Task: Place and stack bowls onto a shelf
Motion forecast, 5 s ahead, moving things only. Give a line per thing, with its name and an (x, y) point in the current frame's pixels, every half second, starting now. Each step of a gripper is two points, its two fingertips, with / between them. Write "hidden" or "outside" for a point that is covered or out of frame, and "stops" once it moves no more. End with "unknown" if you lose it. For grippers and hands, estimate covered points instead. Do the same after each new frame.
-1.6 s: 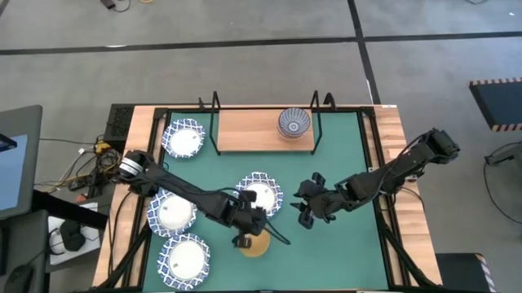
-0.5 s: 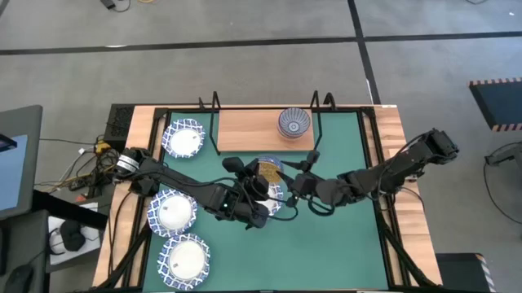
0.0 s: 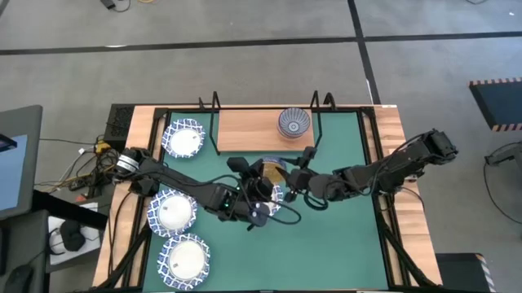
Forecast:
yellow patterned bowl: (272, 169) (274, 168) (282, 142) (292, 110) (295, 120) stops
robot's left gripper: (264, 161)/(264, 161) (276, 176)/(276, 176) (272, 178)/(272, 178) (267, 174)/(267, 174) (265, 174)/(266, 174) (264, 173)/(264, 173) (261, 173)/(261, 173) (251, 169)/(251, 169) (244, 171)/(244, 171) (248, 172)/(251, 180) (248, 181)/(250, 185)
robot's right gripper: (276, 165)/(280, 156) (282, 158)/(283, 155) (287, 123)/(287, 122) (307, 102)/(308, 101) (298, 116)/(300, 115) (299, 110)/(304, 106) (297, 112)/(302, 107) (294, 111)/(299, 105) (296, 136)/(299, 129) (295, 144)/(297, 136) (290, 143)/(292, 135)

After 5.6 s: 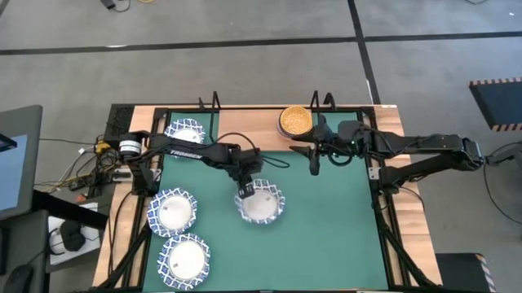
blue and white patterned plate: (260, 202) (260, 205) (260, 205) (260, 205) (261, 205) (261, 207) (256, 203) (260, 183) (261, 144) (252, 134) (247, 137)
robot's left gripper: (250, 181)/(250, 181) (249, 183)/(249, 183) (250, 179)/(252, 188) (240, 170)/(243, 179) (232, 171)/(235, 178) (230, 172)/(233, 179) (230, 172)/(233, 179) (238, 170)/(241, 178) (231, 154)/(236, 161) (219, 144)/(225, 151) (218, 138)/(223, 145)
robot's right gripper: (290, 146)/(292, 138) (291, 150)/(292, 141) (291, 154)/(292, 145) (283, 166)/(286, 159) (272, 183)/(275, 177) (269, 191)/(271, 185) (269, 193)/(269, 193) (274, 167)/(274, 167) (283, 135)/(283, 135) (273, 111)/(273, 111) (264, 127)/(264, 127)

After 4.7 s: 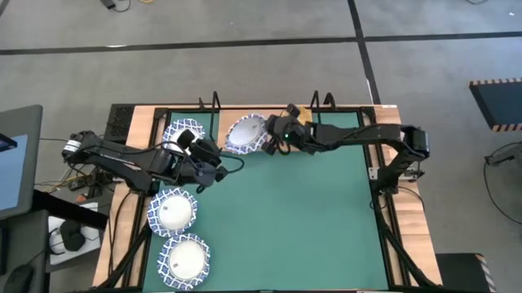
blue and white patterned plate: (247, 133) (247, 139) (247, 137) (245, 139) (243, 128) (243, 122) (243, 124) stops
robot's left gripper: (217, 140)/(223, 147) (223, 137)/(228, 143) (226, 136)/(230, 140) (224, 126)/(232, 135) (230, 117)/(230, 117) (226, 104)/(227, 104) (231, 109)/(232, 110) (222, 103)/(228, 108) (202, 103)/(209, 110) (174, 110)/(182, 113) (177, 113)/(185, 116)
robot's right gripper: (267, 121)/(267, 121) (264, 127)/(264, 127) (267, 125)/(267, 125) (265, 128)/(265, 128) (260, 139)/(262, 134) (270, 137)/(277, 126) (271, 139)/(278, 129) (274, 141)/(281, 130) stops

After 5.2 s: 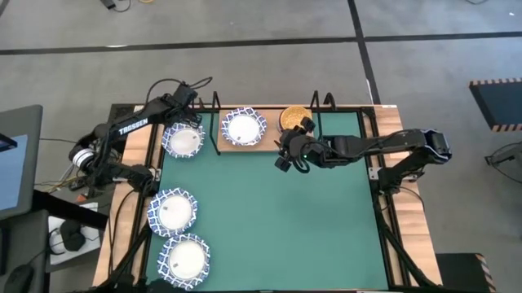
blue and white patterned plate: (184, 138) (183, 135) (189, 129) (191, 129) (192, 130) (192, 130) (192, 130) (192, 130) (192, 131) (192, 132) (192, 135)
robot's left gripper: (178, 111)/(185, 114) (180, 118)/(186, 123) (182, 122)/(186, 125) (183, 121)/(183, 121) (181, 116)/(181, 116) (181, 113)/(188, 116) (181, 111)/(189, 113) (181, 118)/(188, 121) (174, 129)/(182, 131) (172, 144)/(181, 146) (174, 145)/(182, 147)

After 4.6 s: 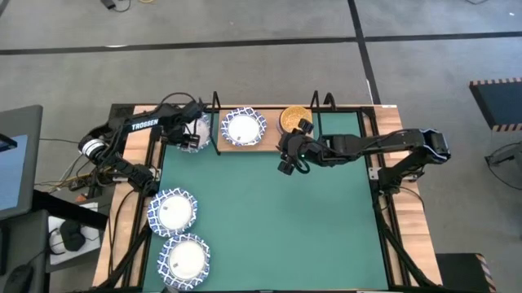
blue and white patterned plate: (192, 132) (192, 136) (193, 140) (187, 148) (183, 150) (184, 151) (184, 151) (184, 151) (185, 151) (185, 138) (190, 129)
robot's left gripper: (173, 144)/(181, 146) (176, 147)/(184, 149) (171, 146)/(179, 147) (171, 153)/(179, 154) (172, 155)/(172, 155) (165, 149)/(169, 149) (160, 155)/(170, 155) (163, 157)/(170, 156) (169, 152)/(169, 152) (160, 125)/(160, 125) (181, 124)/(181, 124)
robot's right gripper: (277, 146)/(282, 136) (276, 145)/(282, 135) (278, 146)/(283, 136) (278, 148)/(283, 138) (277, 147)/(282, 137) (276, 147)/(281, 136) (277, 147)/(282, 137) (276, 147)/(281, 137) (275, 146)/(281, 136) (270, 142)/(276, 133) (253, 135)/(259, 125)

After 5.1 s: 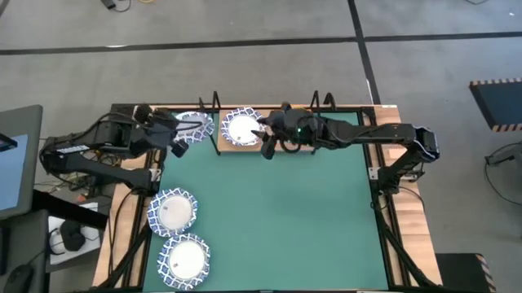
blue and white patterned plate: (192, 128) (204, 116) (221, 120) (225, 123) (226, 124) (230, 125) (240, 120) (247, 114) (243, 120) (245, 123) (247, 125)
robot's left gripper: (181, 121)/(181, 121) (177, 103)/(177, 103) (205, 110)/(205, 110) (209, 112)/(209, 112) (206, 113)/(206, 113) (208, 115)/(208, 115) (214, 117)/(214, 118) (209, 118)/(215, 124) (216, 122)/(223, 129) (218, 124)/(225, 131) (215, 136)/(222, 143)
robot's right gripper: (252, 131)/(257, 122) (248, 119)/(254, 109) (248, 117)/(253, 106) (250, 114)/(255, 103) (254, 105)/(260, 94) (244, 118)/(248, 106) (248, 110)/(248, 110) (264, 99)/(264, 98) (257, 109)/(257, 108) (254, 110)/(259, 106) (256, 109)/(262, 103)

